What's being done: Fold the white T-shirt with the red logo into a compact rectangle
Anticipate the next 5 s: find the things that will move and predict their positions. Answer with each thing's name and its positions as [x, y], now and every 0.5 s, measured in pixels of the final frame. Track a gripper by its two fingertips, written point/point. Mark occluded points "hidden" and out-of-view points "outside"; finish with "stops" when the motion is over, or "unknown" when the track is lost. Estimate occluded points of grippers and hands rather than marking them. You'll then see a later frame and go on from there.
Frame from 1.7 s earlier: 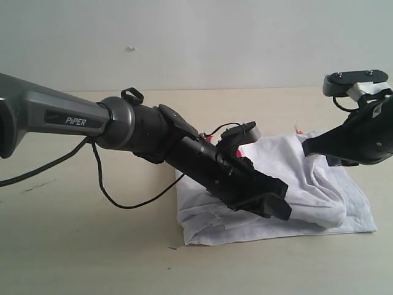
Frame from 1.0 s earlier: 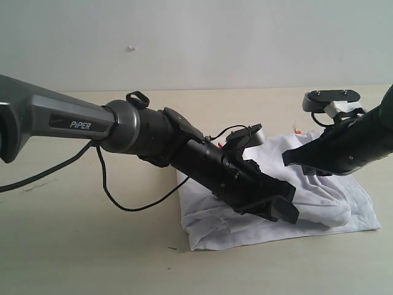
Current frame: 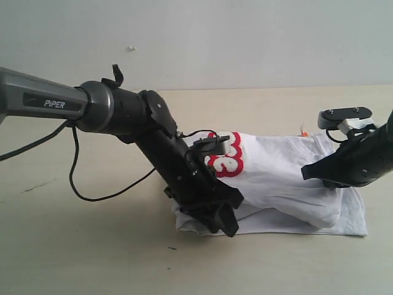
white T-shirt with red logo: [263, 187] [263, 187] [263, 187] [263, 187] [239, 188] [199, 190] [190, 191] stops
robot's left gripper: [218, 233]/[236, 237] [206, 226]/[221, 227] [216, 151]/[216, 151] [210, 174]/[211, 174] [179, 179]/[180, 179] [139, 185]/[139, 185] [122, 151]/[122, 151] [70, 141]/[71, 141] [16, 158]/[16, 158] [6, 171]/[7, 171] [6, 173]/[7, 173]
robot's right gripper: [324, 183]/[330, 182] [324, 173]/[330, 173] [324, 153]/[329, 152] [298, 152]/[303, 152] [296, 153]/[301, 153] [294, 155]/[299, 155] [288, 159]/[294, 158] [325, 133]/[332, 131] [365, 124]/[372, 122] [367, 134]/[374, 132] [366, 134]/[374, 131]

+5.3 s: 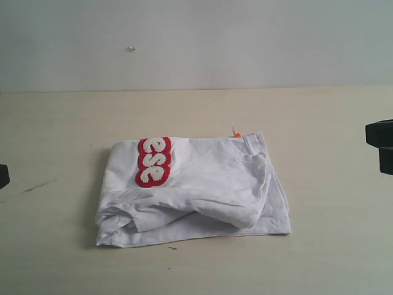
robot's left gripper: [6, 175]/[7, 175] outside outside outside outside outside outside outside stops
robot's right gripper: [366, 133]/[374, 131] [366, 133]/[374, 131] [366, 133]/[374, 131] [366, 133]/[374, 131] [366, 133]/[374, 131] [366, 133]/[374, 131] [366, 133]/[374, 131] [366, 133]/[374, 131] [366, 133]/[374, 131] [366, 133]/[374, 131] outside

